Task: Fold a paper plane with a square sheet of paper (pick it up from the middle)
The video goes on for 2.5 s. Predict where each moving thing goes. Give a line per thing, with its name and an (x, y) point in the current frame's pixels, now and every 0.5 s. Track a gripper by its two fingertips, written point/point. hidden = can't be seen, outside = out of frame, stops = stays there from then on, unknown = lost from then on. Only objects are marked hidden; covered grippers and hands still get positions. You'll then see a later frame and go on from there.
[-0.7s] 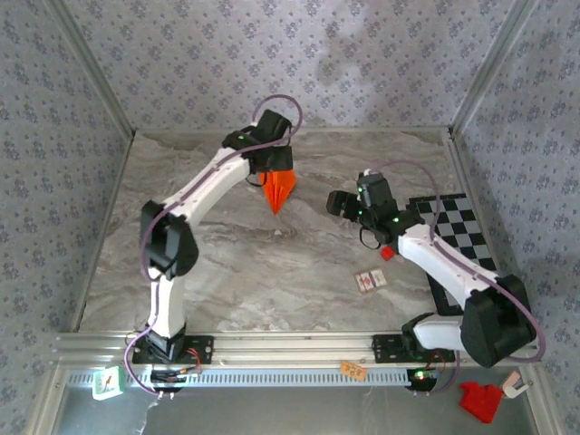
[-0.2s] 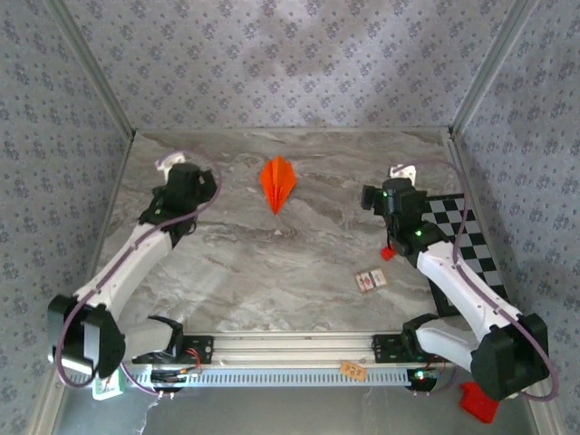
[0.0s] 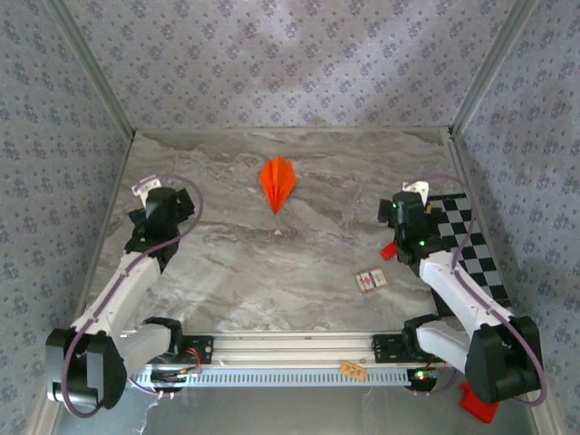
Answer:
robot's left gripper: (145, 209)/(177, 194) (144, 223)/(175, 213) (161, 212)/(192, 208) stops
robot's right gripper: (391, 202)/(427, 208) (397, 219)/(430, 225) (389, 211)/(420, 213) (385, 208)/(416, 209) (387, 204)/(418, 205) unknown

